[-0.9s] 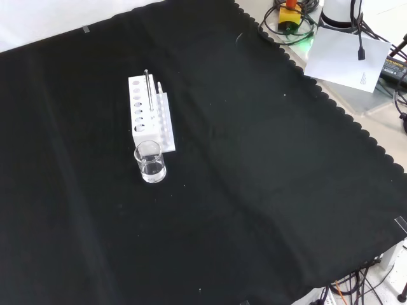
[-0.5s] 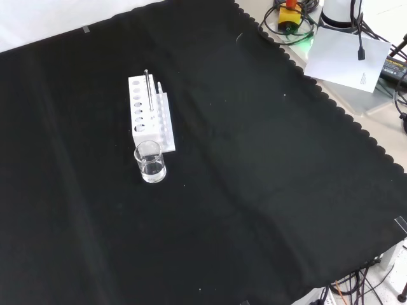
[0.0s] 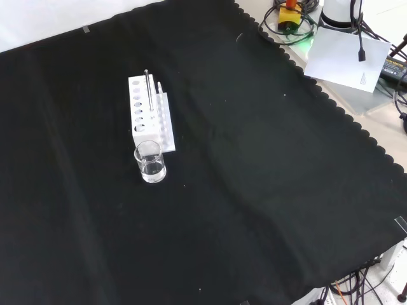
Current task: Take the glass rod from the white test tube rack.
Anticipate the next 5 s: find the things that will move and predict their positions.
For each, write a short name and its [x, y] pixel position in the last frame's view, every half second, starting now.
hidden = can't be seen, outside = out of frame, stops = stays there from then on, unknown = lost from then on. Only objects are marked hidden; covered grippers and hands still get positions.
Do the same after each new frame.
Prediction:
robot's hand: outside outside outside [153, 8] [146, 31] [141, 45] [135, 63] [132, 71] [137, 78] [141, 80] [141, 89]

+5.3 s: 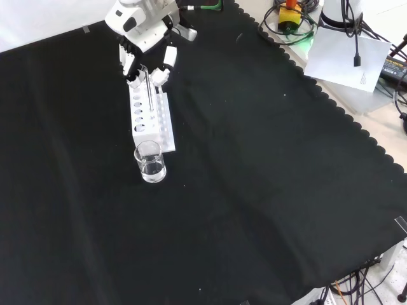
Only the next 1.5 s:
glass rod: [151, 105] [150, 105] [149, 102] [148, 91]
robot's hand: [143, 89] [144, 88] [145, 87] [145, 62]

